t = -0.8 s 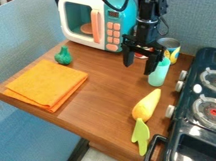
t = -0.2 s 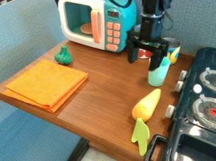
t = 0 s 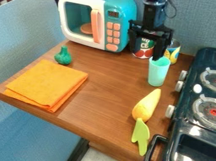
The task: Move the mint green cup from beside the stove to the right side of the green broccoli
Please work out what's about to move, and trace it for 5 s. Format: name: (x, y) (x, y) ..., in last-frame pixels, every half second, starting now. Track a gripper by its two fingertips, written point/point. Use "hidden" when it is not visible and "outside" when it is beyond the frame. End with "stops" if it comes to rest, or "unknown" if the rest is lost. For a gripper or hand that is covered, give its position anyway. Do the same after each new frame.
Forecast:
mint green cup: (158, 71) (158, 71) (158, 71) (157, 72) (157, 72) (157, 73) (149, 67) (131, 58) (115, 56) (98, 54) (94, 54)
black robot gripper: (134, 53)/(155, 61) (135, 50)/(155, 58) (136, 49)/(155, 57) (137, 65)/(158, 70) (139, 68)/(158, 71) (143, 69)/(155, 70) (138, 61)/(143, 61) (120, 52)/(125, 52) (104, 50)/(109, 50) (89, 48)/(94, 48) (80, 46)/(88, 46)

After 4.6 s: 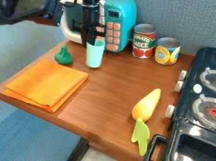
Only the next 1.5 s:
mint green cup: (95, 53) (93, 54) (92, 54) (90, 55)
black robot gripper: (85, 48)/(90, 48) (79, 45)/(88, 46) (72, 42)/(85, 44) (66, 40)/(83, 42)

